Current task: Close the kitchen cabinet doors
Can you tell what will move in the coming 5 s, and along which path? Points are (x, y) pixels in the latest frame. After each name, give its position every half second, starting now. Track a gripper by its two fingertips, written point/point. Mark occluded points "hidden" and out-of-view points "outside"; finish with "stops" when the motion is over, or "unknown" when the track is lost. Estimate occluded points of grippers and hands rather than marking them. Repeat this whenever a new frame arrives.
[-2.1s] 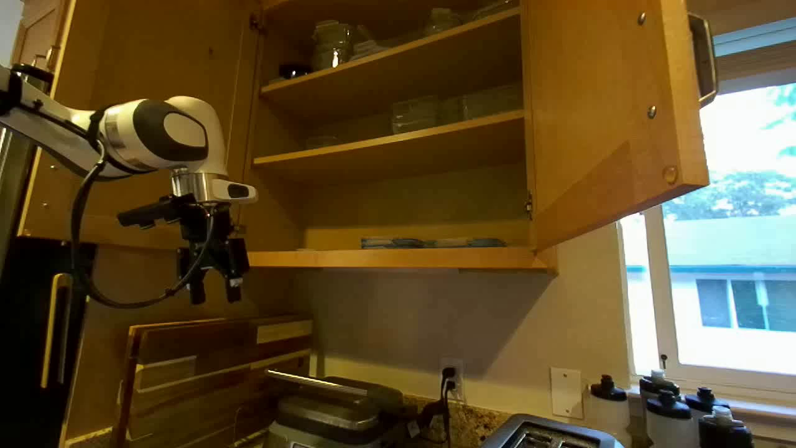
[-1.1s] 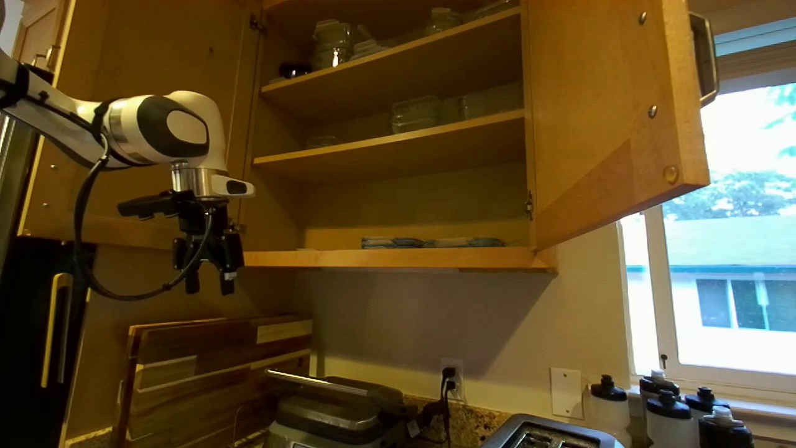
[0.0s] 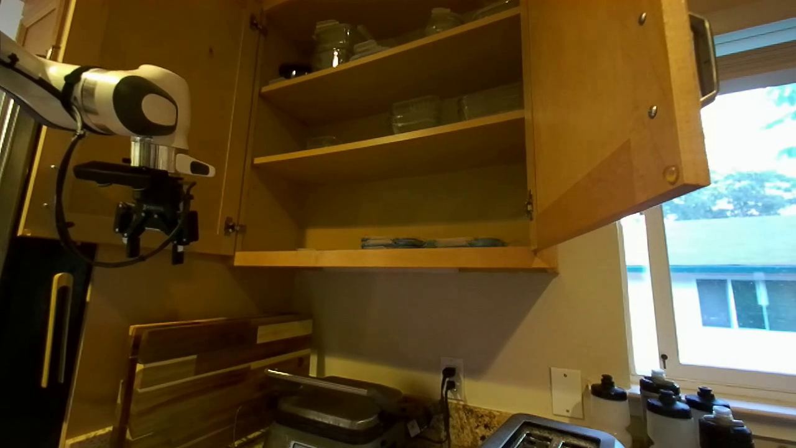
wooden cabinet door with left hinges: (147, 109) (147, 109) (147, 109) (147, 109) (147, 109) (147, 109) (147, 109) (152, 108) (158, 106) (174, 105) (213, 105)
gripper: (177, 262)/(136, 256) (169, 261)/(126, 253) (132, 237)/(79, 226) (93, 230)/(35, 213) (71, 231)/(11, 211) (75, 220)/(17, 202) (86, 214)/(28, 201) (91, 211)/(34, 200) (100, 210)/(44, 200) (131, 210)/(76, 198) (205, 208)/(156, 202)

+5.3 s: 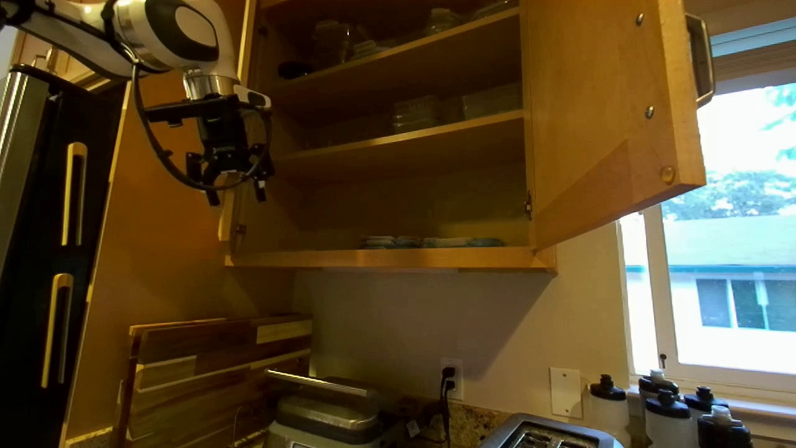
wooden cabinet door with left hinges: (239, 105) (252, 109) (266, 113) (274, 115) (278, 118) (287, 121) (292, 123) stops
gripper: (259, 202)/(216, 207) (289, 188)/(258, 209) (252, 198)/(218, 223) (232, 204)/(198, 220) (260, 207)/(235, 214) (282, 219)/(271, 220) (281, 223)/(274, 224) (234, 227)/(213, 227) (224, 221)/(196, 225) (232, 213)/(210, 218) (202, 204)/(190, 212)

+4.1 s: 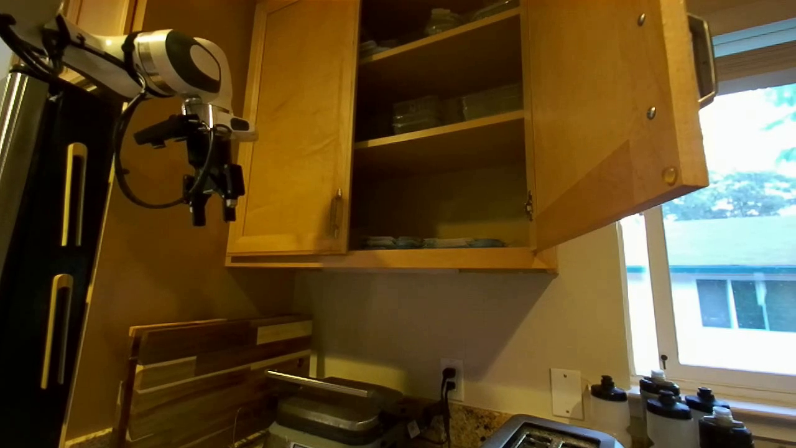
gripper: (230, 220)/(202, 224) (225, 210)/(207, 216) (198, 203)/(188, 212) (221, 200)/(217, 211) (280, 190)/(288, 207) (307, 189)/(322, 208) (288, 156)/(299, 188) (319, 158)/(293, 183) (340, 154)/(303, 181) (350, 149)/(310, 179) (452, 132)/(387, 172)

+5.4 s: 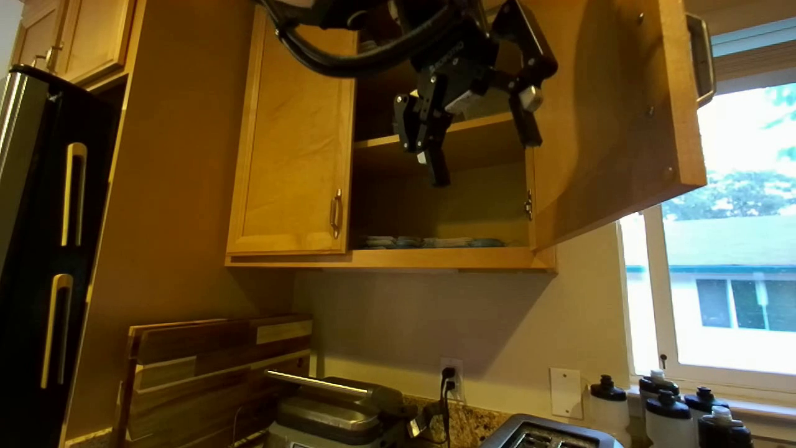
gripper: (529, 145)/(446, 185) (564, 146)/(473, 189) (595, 126)/(500, 176) (611, 112)/(519, 164) (637, 100)/(531, 158) (636, 104)/(530, 161) (617, 134)/(516, 181) (616, 133)/(516, 180) (621, 104)/(518, 162) (618, 98)/(515, 160) (664, 65)/(539, 148)

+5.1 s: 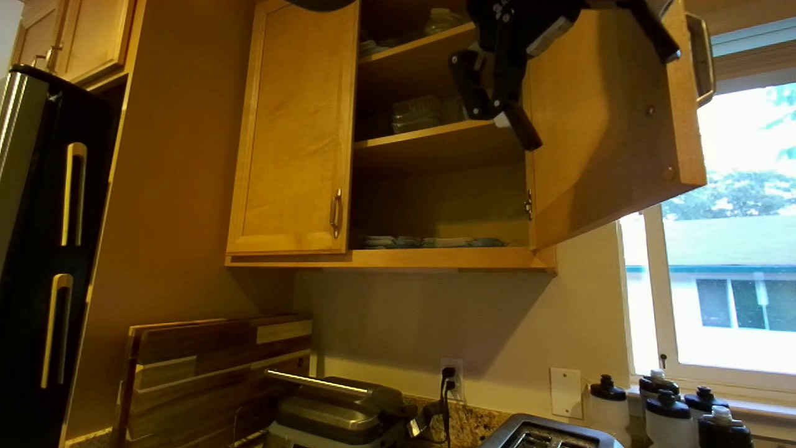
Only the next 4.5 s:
wooden cabinet door with right hinges: (609, 97) (614, 97) (618, 97) (584, 96) (526, 96) (451, 101) (425, 106) (427, 108) (432, 110) (438, 111)
gripper: (669, 60)/(543, 145) (711, 42)/(587, 132) (739, 37)/(615, 130) (711, 44)/(593, 134) (559, 63)/(467, 139) (387, 104)/(325, 154) (335, 146)/(287, 178) (372, 173)/(320, 202) (413, 214)/(352, 243) (409, 270)/(338, 294)

